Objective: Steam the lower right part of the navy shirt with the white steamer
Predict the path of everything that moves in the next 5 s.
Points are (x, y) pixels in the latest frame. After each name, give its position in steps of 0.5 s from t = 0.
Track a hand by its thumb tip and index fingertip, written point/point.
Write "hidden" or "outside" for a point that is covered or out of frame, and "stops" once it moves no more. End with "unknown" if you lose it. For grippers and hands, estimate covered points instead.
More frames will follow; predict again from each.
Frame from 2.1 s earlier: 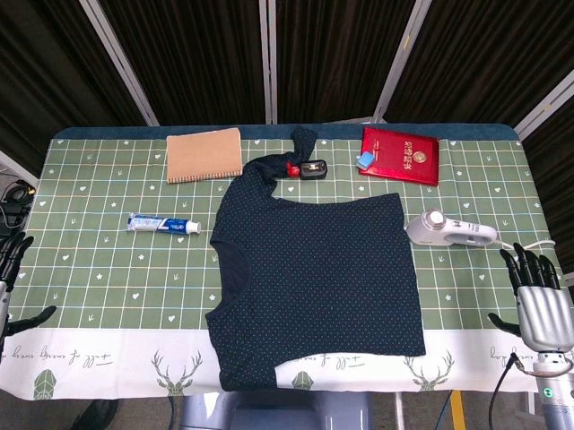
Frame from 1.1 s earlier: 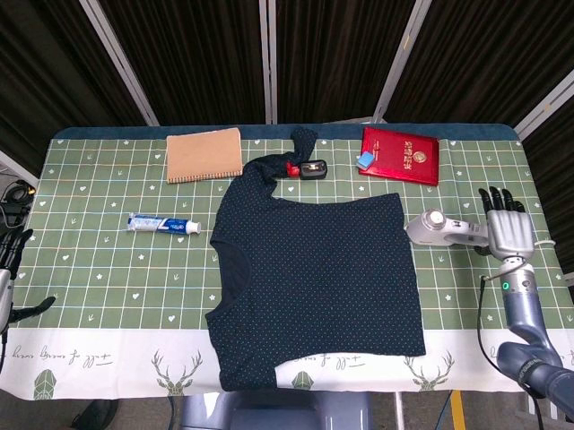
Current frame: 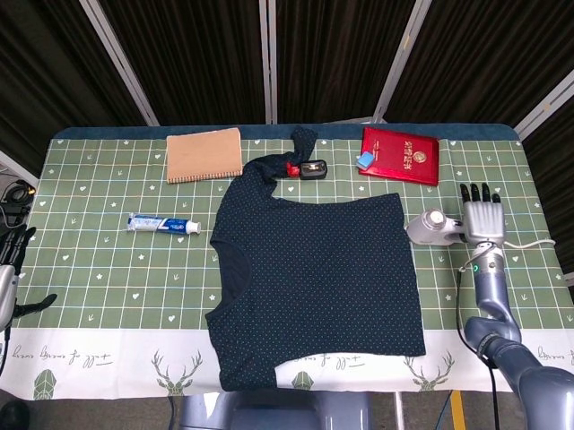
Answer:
white handheld steamer: (448, 230) (446, 229) (447, 226) (433, 223) (386, 240) (338, 281) (327, 298) (349, 292) (370, 287) (359, 297) (331, 316)
left robot hand: (56, 295)/(36, 228) (57, 294)/(37, 227) (59, 293)/(39, 227) (60, 294)/(41, 228) (62, 295)/(42, 228) (63, 296)/(44, 228) stops
right robot hand: (459, 236)/(462, 185) (453, 234)/(456, 196) (454, 231)/(453, 203) (443, 229)/(439, 201) (401, 245)/(389, 218) (352, 280)/(332, 260) (338, 296)/(317, 278) (360, 291)/(339, 272) (382, 287)/(361, 266) (371, 296)/(349, 276) (342, 313)/(319, 296)

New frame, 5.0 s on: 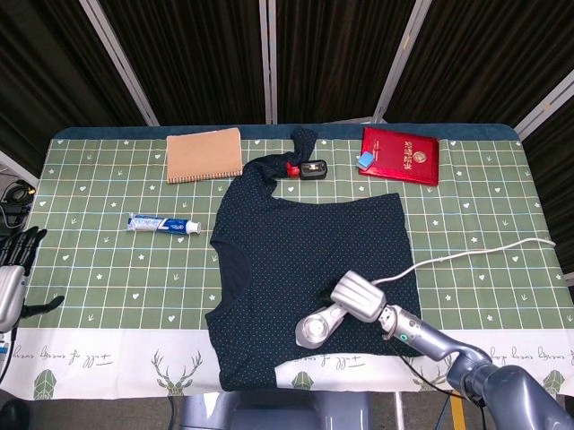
white handheld steamer: (331, 316) (356, 303) (389, 286) (362, 297) (339, 313) (370, 294) (410, 257) (446, 233) (456, 232) stops
left robot hand: (64, 297)/(47, 229) (63, 297)/(47, 230) (66, 298)/(51, 231) (65, 297)/(48, 230) (64, 298)/(47, 230) (64, 299)/(47, 232) (67, 301)/(51, 233) (68, 301)/(52, 234) (69, 302)/(54, 234) (69, 306)/(54, 238) (68, 312)/(54, 243)
right robot hand: (342, 313)/(319, 296) (367, 301)/(345, 281) (401, 285)/(379, 263) (373, 296)/(351, 277) (350, 310)/(327, 292) (382, 293)/(362, 272) (420, 259)/(407, 232) (455, 237)/(449, 208) (463, 238)/(463, 195) (460, 259)/(462, 202) (461, 285)/(463, 223)

